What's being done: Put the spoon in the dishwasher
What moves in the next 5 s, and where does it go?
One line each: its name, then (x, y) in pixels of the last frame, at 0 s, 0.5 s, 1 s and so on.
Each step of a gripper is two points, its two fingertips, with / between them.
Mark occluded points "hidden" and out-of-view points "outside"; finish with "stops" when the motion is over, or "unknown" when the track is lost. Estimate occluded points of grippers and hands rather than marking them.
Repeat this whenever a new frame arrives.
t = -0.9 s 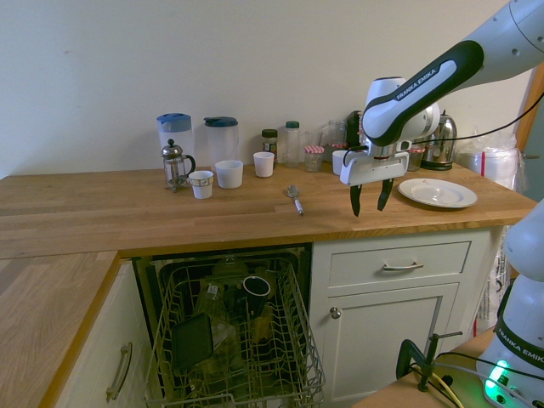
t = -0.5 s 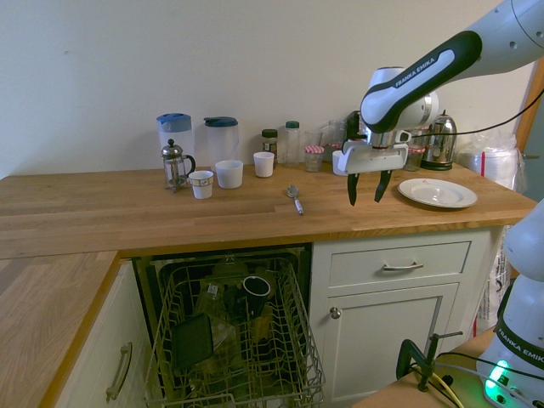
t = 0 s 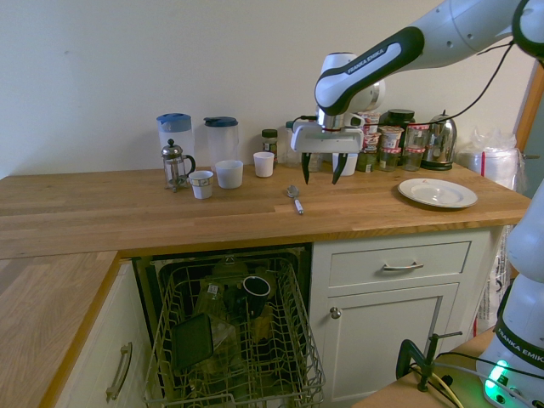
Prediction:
spoon with white handle: (295, 200) (295, 200) (295, 200) (295, 200) (295, 200) (297, 196) (299, 192) (299, 190) (290, 197) (282, 208) (278, 260)
robot gripper: (307, 184)/(334, 184) (289, 191)/(317, 192) (286, 200)/(312, 200) (285, 201)/(310, 203) (286, 201)/(305, 202) (290, 196)/(304, 198) (295, 192)/(303, 193) (297, 190)/(301, 191) (289, 197)/(293, 198) (280, 208)/(285, 208) (275, 259)/(282, 259)

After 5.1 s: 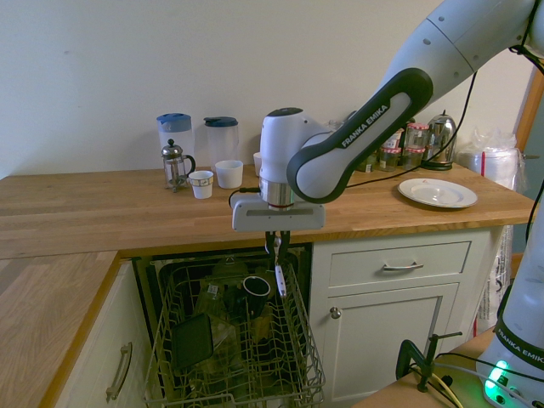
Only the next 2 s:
spoon with white handle: (278, 267) (279, 315) (276, 341) (272, 344) (262, 372)
robot gripper: (275, 266)/(281, 266) (275, 313)/(282, 313) (273, 337)/(279, 336) (269, 337)/(276, 336) (262, 337)/(280, 334)

